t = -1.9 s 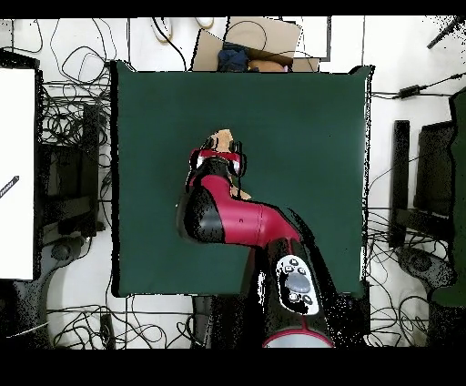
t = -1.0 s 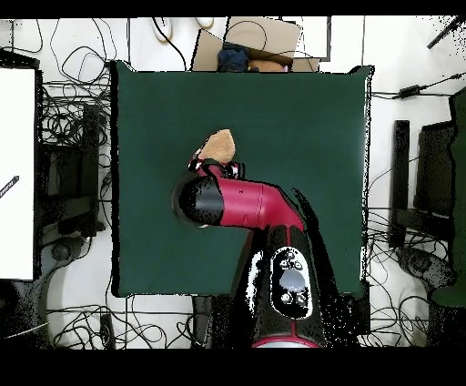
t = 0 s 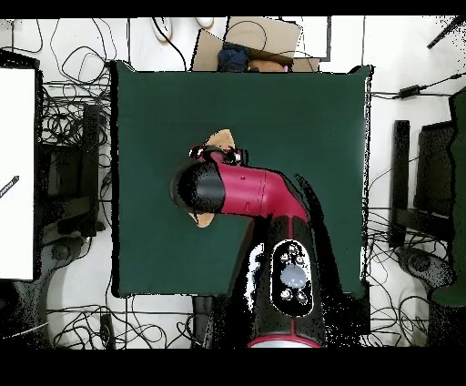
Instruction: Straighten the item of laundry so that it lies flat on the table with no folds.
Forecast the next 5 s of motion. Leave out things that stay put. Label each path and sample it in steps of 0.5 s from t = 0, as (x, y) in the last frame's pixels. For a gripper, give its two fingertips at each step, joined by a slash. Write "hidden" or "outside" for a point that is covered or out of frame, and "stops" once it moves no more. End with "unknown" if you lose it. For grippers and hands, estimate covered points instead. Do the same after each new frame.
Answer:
gripper: (216, 148)/(233, 149) (227, 153)/(242, 154) (239, 163)/(253, 165) (244, 171)/(258, 174) (243, 169)/(256, 172) (243, 157)/(256, 160) (245, 151)/(258, 154) (239, 145)/(252, 149) (233, 140)/(244, 144) stops

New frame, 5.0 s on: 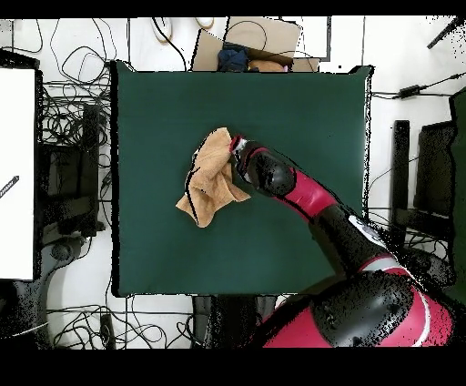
tan towel: (211, 180) (209, 178) (203, 179) (196, 182) (192, 183) stops
gripper: (232, 137)/(243, 142) (223, 134)/(233, 140) (197, 133)/(207, 138) (173, 140)/(184, 145) (166, 148)/(177, 152) (162, 147)/(174, 151) (155, 145)/(168, 149) (148, 139)/(162, 143) (145, 134)/(159, 138) (150, 141)/(164, 144) (156, 153)/(170, 156)

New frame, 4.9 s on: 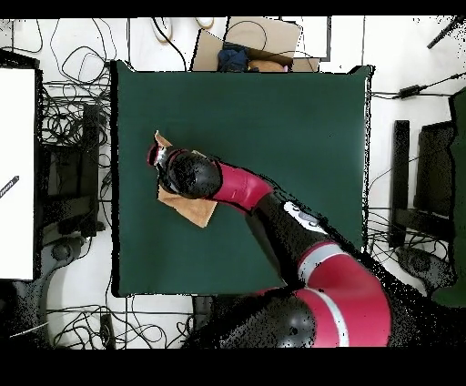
gripper: (156, 151)/(170, 154) (164, 162)/(179, 164) (178, 160)/(192, 163) (191, 153)/(205, 156) (193, 149)/(207, 152) (195, 148)/(209, 152) (196, 146)/(209, 150) (182, 137)/(196, 141) (169, 126)/(183, 129) (168, 119)/(182, 123) (165, 118)/(179, 122)

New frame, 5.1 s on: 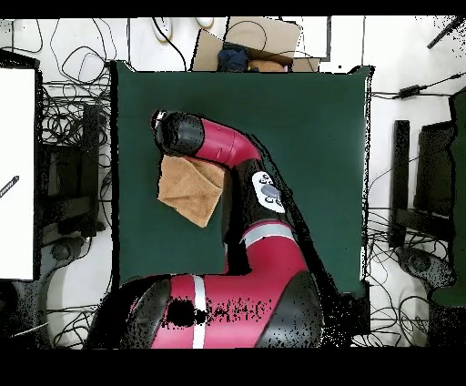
gripper: (164, 118)/(178, 122) (156, 125)/(170, 129) (156, 134)/(169, 138) (153, 138)/(167, 142) (158, 140)/(171, 143) (160, 138)/(174, 142) (159, 138)/(173, 142) (158, 138)/(172, 142) (157, 139)/(170, 143) (152, 140)/(165, 144) (148, 141)/(160, 145)

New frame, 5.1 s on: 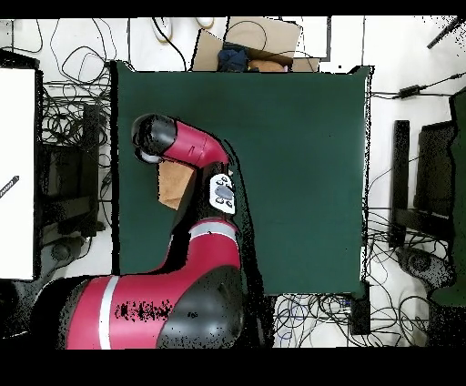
tan towel: (190, 182) (189, 182) (189, 182) (190, 182) (191, 178) (191, 164) (189, 152) (192, 145) (192, 144) (192, 144) (177, 145)
gripper: (148, 141)/(160, 145) (156, 141)/(156, 141) (159, 143)/(159, 143) (166, 141)/(166, 141) (176, 142)/(176, 142) (180, 145)/(180, 145) (196, 138)/(196, 138) (203, 135)/(203, 135) (202, 135)/(202, 135) (195, 152)/(195, 152) (175, 154)/(175, 154)

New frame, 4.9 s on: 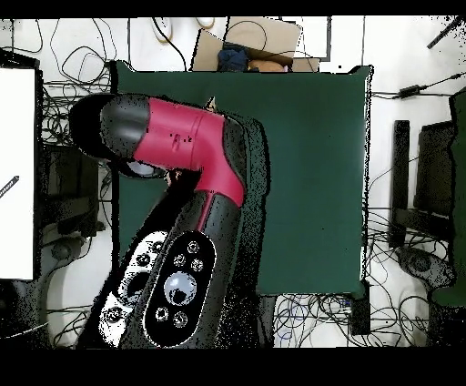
tan towel: (179, 145) (162, 146) (150, 147) (143, 149) (131, 151) (114, 153) (103, 153) (98, 153) (92, 154) (86, 153) (86, 154)
gripper: (176, 154)/(176, 154) (156, 151)/(156, 151) (143, 154)/(143, 154) (130, 155)/(130, 155) (106, 150)/(106, 150) (74, 147)/(74, 147) (63, 147)/(63, 147) (55, 146)/(55, 146) (47, 146)/(47, 146) (39, 144)/(39, 144) (40, 144)/(40, 144)

